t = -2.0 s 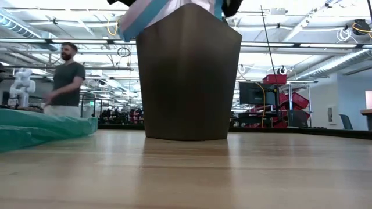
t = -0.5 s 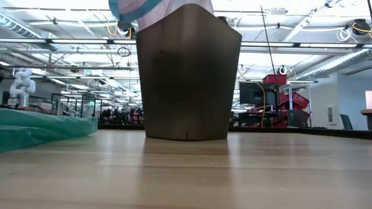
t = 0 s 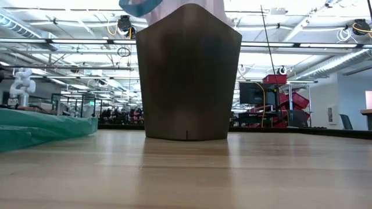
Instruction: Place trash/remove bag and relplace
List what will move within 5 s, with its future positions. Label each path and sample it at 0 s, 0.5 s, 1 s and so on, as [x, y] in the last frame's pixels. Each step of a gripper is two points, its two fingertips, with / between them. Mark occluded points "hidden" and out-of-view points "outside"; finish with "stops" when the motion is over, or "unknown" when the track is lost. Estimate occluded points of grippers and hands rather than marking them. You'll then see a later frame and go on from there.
pale pink trash bag with blue drawstring: [181, 42] [182, 49] [183, 49] [189, 53] [192, 55] [192, 55] [192, 54] [191, 51] [190, 46] [187, 43] [185, 43]

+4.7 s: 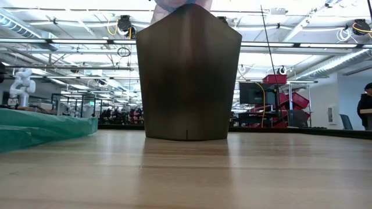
robot's left gripper: outside [181, 6]/[181, 6] [179, 7]/[179, 7] outside outside outside outside outside outside outside outside

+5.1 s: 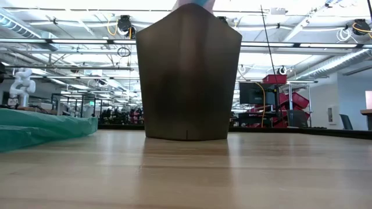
pale pink trash bag with blue drawstring: [189, 49] [188, 59] [188, 65] stops
robot's right gripper: outside outside outside outside outside outside outside/[211, 8] [195, 1]/[205, 13] outside outside outside/[213, 9]

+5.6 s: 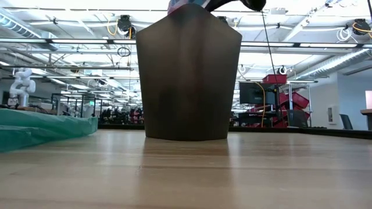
pale pink trash bag with blue drawstring: [187, 66] [185, 65] [185, 59] [183, 51] [184, 50] [183, 56] [183, 60] stops
robot's right gripper: [193, 1]/[204, 13] outside outside outside outside outside outside outside outside outside outside

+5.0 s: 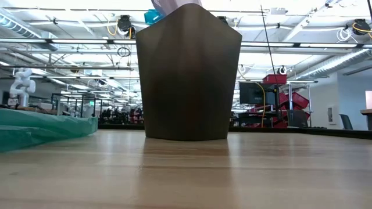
pale pink trash bag with blue drawstring: [183, 60] [182, 60] [181, 61] [180, 61] [180, 61] [178, 61] [177, 62] [174, 60] [172, 52] [179, 41] [179, 38]
robot's right gripper: outside outside outside outside outside outside outside [155, 1]/[166, 20] [148, 8]/[149, 9] outside outside

